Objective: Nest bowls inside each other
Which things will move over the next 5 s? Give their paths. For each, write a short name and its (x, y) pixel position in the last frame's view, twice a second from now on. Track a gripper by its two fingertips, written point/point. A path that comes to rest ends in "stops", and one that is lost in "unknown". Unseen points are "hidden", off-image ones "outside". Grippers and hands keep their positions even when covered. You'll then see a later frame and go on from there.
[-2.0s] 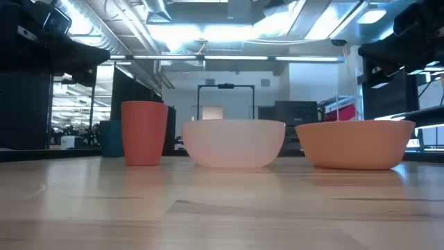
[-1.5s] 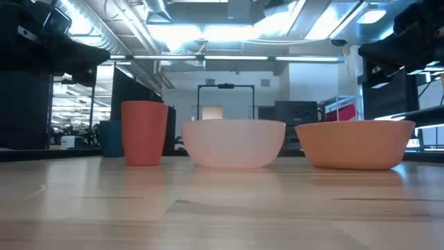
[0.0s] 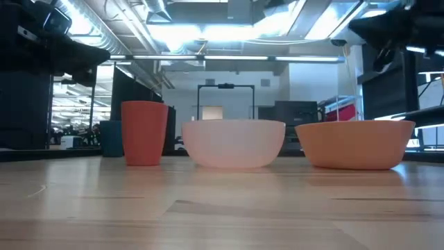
orange bowl: (355, 144) (355, 144) (355, 144) (349, 134) (340, 119) (304, 67) (232, 84) (232, 127) (229, 131) (227, 135) (225, 138)
robot's left gripper: (108, 56)/(108, 56) (109, 52)/(109, 52) (112, 32)/(112, 32) (112, 32)/(112, 32) (112, 38)/(112, 38) (112, 39)/(112, 39) (112, 39)/(112, 39) (112, 40)/(112, 40) (112, 42)/(112, 42) (32, 7)/outside outside
robot's right gripper: (349, 17)/(349, 17) (338, 16)/(338, 16) (340, 68)/(341, 69) (336, 111)/(338, 115) (351, 139)/(353, 141) (310, 80)/(310, 80) (247, 94)/(247, 94) (246, 118)/(247, 119) (246, 101)/(253, 112) (253, 37)/(256, 51) (276, 25)/(278, 38)

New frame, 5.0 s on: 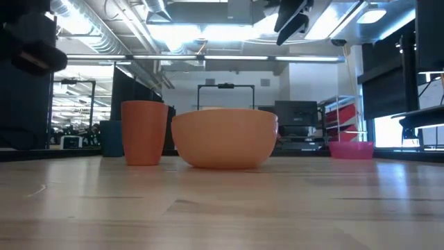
grey bowl: hidden hidden hidden hidden (225, 62) (222, 95) (221, 125) stops
robot's left gripper: outside outside outside (31, 51)/(31, 51) (215, 53)/(215, 53) (222, 108)/(222, 108) (223, 113)/(222, 110) (213, 81)/(210, 75) outside (165, 9)/outside (164, 9)/outside
robot's right gripper: (276, 25)/(278, 38) (279, 24)/(280, 37) (279, 24)/(280, 37) (310, 22)/(309, 34) (319, 64)/(321, 77) (329, 57)/(335, 71) (333, 50)/(339, 64) (343, 47)/(344, 63) outside outside outside

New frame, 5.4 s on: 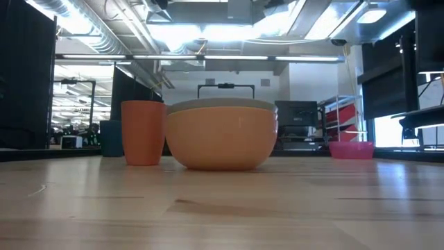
dusty pink bowl: hidden (276, 32) (228, 79) (221, 116) stops
small magenta bowl: (351, 150) (351, 150) (351, 150) (351, 150) (351, 150) (351, 150) (351, 150) (351, 150) (339, 149) (273, 79) (238, 75)
robot's left gripper: (163, 9)/outside outside outside stops
robot's right gripper: outside (279, 52)/(279, 52) (235, 96)/(235, 97) (229, 106)/(231, 110) (257, 98)/(259, 103) (318, 121)/(325, 119) (327, 127)/(337, 124) (329, 144)/(339, 141) (330, 147)/(330, 147) (270, 78)/(270, 78) (220, 26)/(220, 26)

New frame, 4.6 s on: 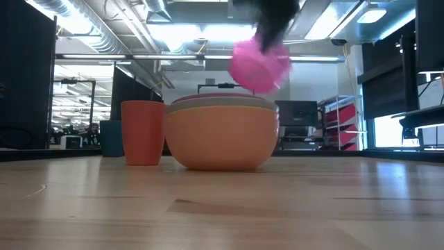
small magenta bowl: (259, 65) (232, 78) hidden hidden hidden hidden hidden hidden hidden hidden hidden
dark blue cup: (112, 138) (112, 138) (112, 138) (112, 138) (112, 138) (112, 138) (112, 138) (112, 138) (118, 135) (137, 74) (143, 39)
robot's left gripper: outside outside outside outside outside (123, 73)/(126, 72) (116, 107)/(120, 108) (118, 121)/(122, 122) (120, 134)/(121, 134) (131, 70)/(131, 70) (136, 29)/(136, 29)
robot's right gripper: (262, 48)/(262, 48) (212, 36)/(212, 36) (210, 86)/(210, 86) (210, 82)/(217, 90) outside/(238, 5) outside outside outside outside outside outside

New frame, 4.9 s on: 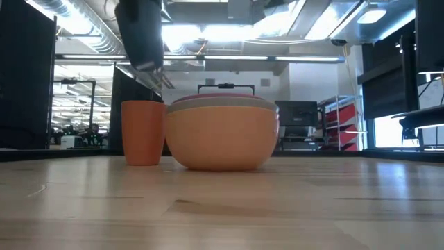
dark blue cup: (142, 35) (147, 53) (146, 65) (146, 70) (146, 90) (145, 115) stops
robot's left gripper: (139, 36)/(139, 36) (141, 42)/(141, 42) (138, 52)/(138, 52) (140, 62)/(140, 62) (139, 63)/(139, 63) (144, 66)/(140, 63) (143, 61)/(139, 58) (128, 11)/(122, 3) outside outside (118, 5)/(118, 5)

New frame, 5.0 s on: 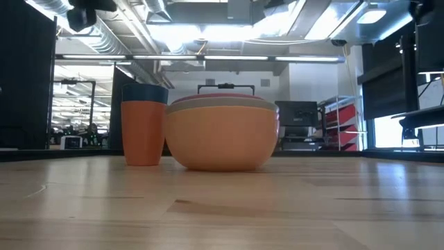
robot's left gripper: (118, 5)/(118, 5) outside outside outside outside outside outside (142, 18)/(142, 18) (118, 26)/(118, 26) (113, 54)/(113, 54) (115, 60)/(115, 60)
robot's right gripper: outside outside outside outside (358, 32)/(358, 32) (352, 49)/(352, 49) (349, 52)/(349, 52) stops

